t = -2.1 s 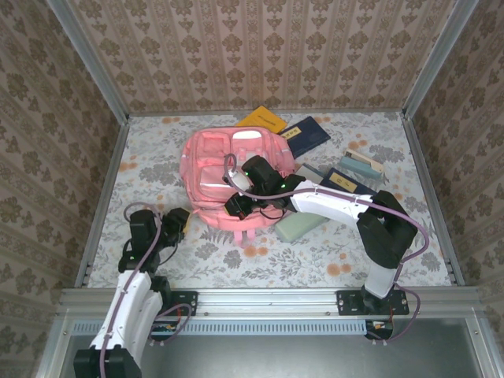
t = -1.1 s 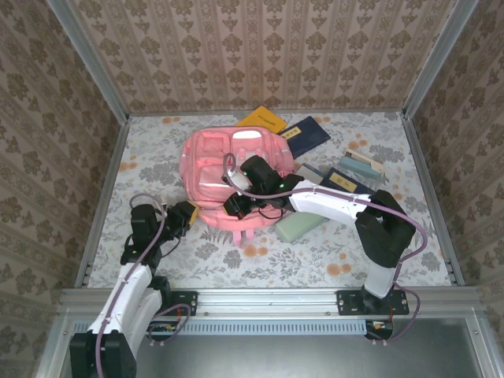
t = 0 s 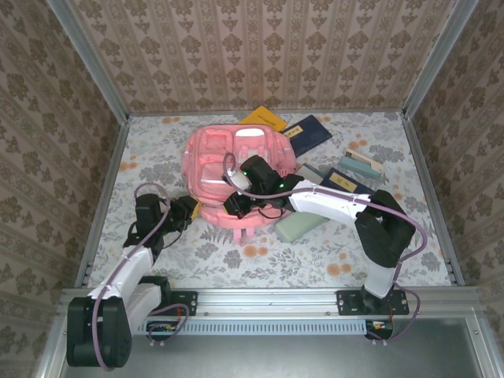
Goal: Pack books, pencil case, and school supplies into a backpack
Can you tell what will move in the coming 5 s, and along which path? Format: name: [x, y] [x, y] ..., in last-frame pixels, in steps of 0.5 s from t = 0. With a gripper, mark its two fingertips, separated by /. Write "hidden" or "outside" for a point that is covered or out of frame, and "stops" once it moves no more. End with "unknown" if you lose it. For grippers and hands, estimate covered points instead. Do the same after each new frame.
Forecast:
robot's left gripper: [197, 201]/[198, 197] [196, 196]/[196, 196] [183, 195]/[183, 195] [167, 174]/[167, 174] [171, 173]/[174, 164] [184, 202]/[186, 189] [189, 200]/[188, 188] [188, 193]/[186, 183] [189, 195]/[188, 188] [190, 192]/[190, 189] [180, 184]/[180, 184]

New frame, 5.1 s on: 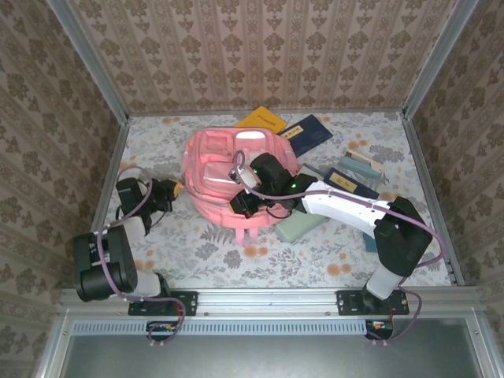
pink backpack: [239, 177] [243, 180] [243, 186] [244, 188] [243, 188] [243, 188] [241, 185] [230, 185] [217, 186] [206, 190] [200, 191]
yellow book: [257, 129] [257, 129] [257, 129] [257, 129] [257, 129] [257, 129] [257, 129] [255, 128] [252, 126] [247, 124] [247, 124]
robot's left gripper: [178, 180]/[178, 180] [164, 170]/[164, 170] [160, 171]/[162, 157] [195, 174]/[208, 170] [243, 203]/[256, 209] [251, 199]/[264, 213] [255, 201]/[264, 212] [243, 179]/[243, 179] [223, 168]/[223, 168] [212, 170]/[212, 170] [211, 178]/[211, 178]
robot's right gripper: [229, 203]/[229, 203] [233, 208]/[233, 208] [240, 213]/[240, 213] [243, 204]/[249, 196] [282, 190]/[292, 187] [291, 191]/[301, 190] [295, 192]/[306, 191] [292, 193]/[303, 192] [276, 192]/[287, 191] [314, 177]/[335, 182] [352, 175]/[372, 184]

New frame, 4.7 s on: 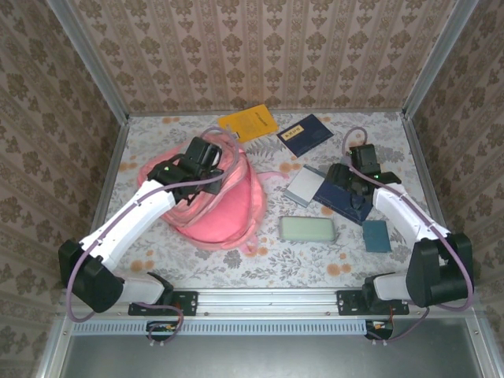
pink backpack: [205, 190] [198, 192] [194, 193] [194, 193] stops
large navy book with yellow label: [346, 196] [346, 196] [346, 196] [346, 196] [343, 197] [302, 187] [297, 185] [293, 187] [288, 189] stops
white and grey calculator: [305, 185] [305, 185] [305, 185] [305, 185] [302, 184] [271, 165] [266, 161] stops
robot's left gripper: [212, 172]/[212, 172] [208, 178]/[208, 178] [206, 178]/[206, 178] [206, 179]/[206, 179] [206, 179]/[206, 179] [206, 181]/[207, 181] [203, 183]/[209, 185] [226, 172]/[241, 173] [250, 181]/[265, 180] [259, 188]/[272, 184] [264, 199]/[276, 195]
robot's right gripper: [333, 173]/[353, 180] [357, 180]/[376, 191] [328, 188]/[345, 199] [344, 181]/[364, 194] [347, 196]/[366, 209] [300, 196]/[319, 206] [308, 188]/[330, 194] [307, 183]/[322, 186] [294, 197]/[307, 199] [295, 190]/[306, 191] [297, 194]/[301, 194]

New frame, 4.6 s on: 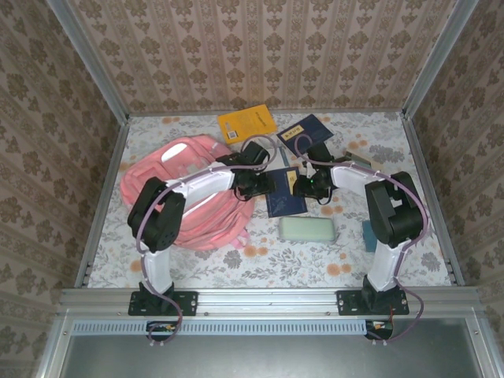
large navy book with yellow label: [285, 192] [286, 191] [286, 189] [287, 169] [285, 151] [286, 150] [281, 151] [284, 157] [286, 161] [287, 164] [285, 165]
robot's left gripper: [262, 189]/[274, 186] [267, 198]/[278, 194] [275, 194]/[276, 193] [279, 167]/[280, 167] [273, 156]/[273, 156] [276, 151]/[276, 151] [266, 156]/[267, 155] [229, 172]/[238, 170] [228, 210]/[237, 213] [233, 217]/[233, 217] [230, 191]/[230, 191]
robot's right gripper: [296, 192]/[305, 193] [295, 194]/[300, 194] [296, 192]/[301, 194] [304, 167]/[316, 174] [302, 148]/[308, 158] [292, 146]/[295, 156] [293, 151]/[293, 151] [298, 154]/[298, 155] [300, 158]/[301, 159] [301, 162]/[301, 163] [298, 163]/[299, 164]

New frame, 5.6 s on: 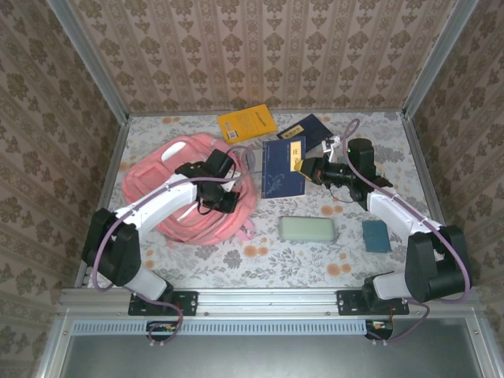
large navy book with yellow label: [283, 168] [282, 169] [282, 169] [272, 172] [245, 173] [215, 172] hidden hidden [189, 163] [191, 163] hidden
robot's left gripper: [234, 204]/[235, 204] [233, 203]/[238, 205] [233, 212]/[235, 213] [228, 197]/[228, 197] [214, 165]/[214, 165] [214, 155]/[214, 155] [216, 149]/[216, 149] [206, 144]/[206, 144] [196, 139]/[196, 139] [199, 143]/[199, 143] [189, 163]/[189, 163]
robot's right gripper: [295, 166]/[296, 166] [294, 166]/[295, 167] [294, 167]/[294, 167] [290, 168]/[290, 168] [257, 181]/[257, 182] [217, 167]/[217, 168] [195, 166]/[196, 167] [203, 163]/[212, 171] [230, 160]/[243, 166] [279, 160]/[294, 164] [294, 142]/[299, 143]

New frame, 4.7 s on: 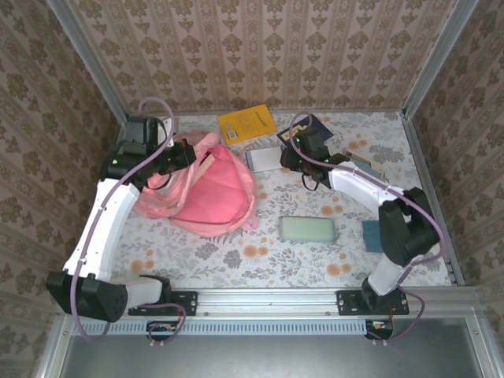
small navy book with yellow label: [305, 135] [305, 135] [307, 145] [302, 168] [296, 181] [295, 183] [296, 184] [296, 186] [298, 188] stops
white and grey calculator: [267, 159] [267, 159] [264, 162] [259, 166] [256, 168] [255, 168] [256, 165] stops
robot's left gripper: [194, 149]/[194, 149] [190, 165]/[190, 165] [195, 167]/[195, 167] [196, 170]/[199, 169] [216, 170]/[223, 168] [259, 189]/[261, 189] [277, 184]/[277, 184] [282, 167]/[283, 167] [273, 180]/[273, 180] [274, 193]/[275, 193] [278, 180]/[281, 179]
robot's right gripper: [286, 154]/[297, 156] [295, 134]/[299, 135] [299, 141]/[301, 141] [297, 172]/[299, 174] [290, 169]/[297, 171] [311, 165]/[318, 167] [321, 186]/[326, 188] [309, 205]/[314, 207] [321, 168]/[321, 168] [325, 181]/[325, 181] [317, 195]/[317, 195]

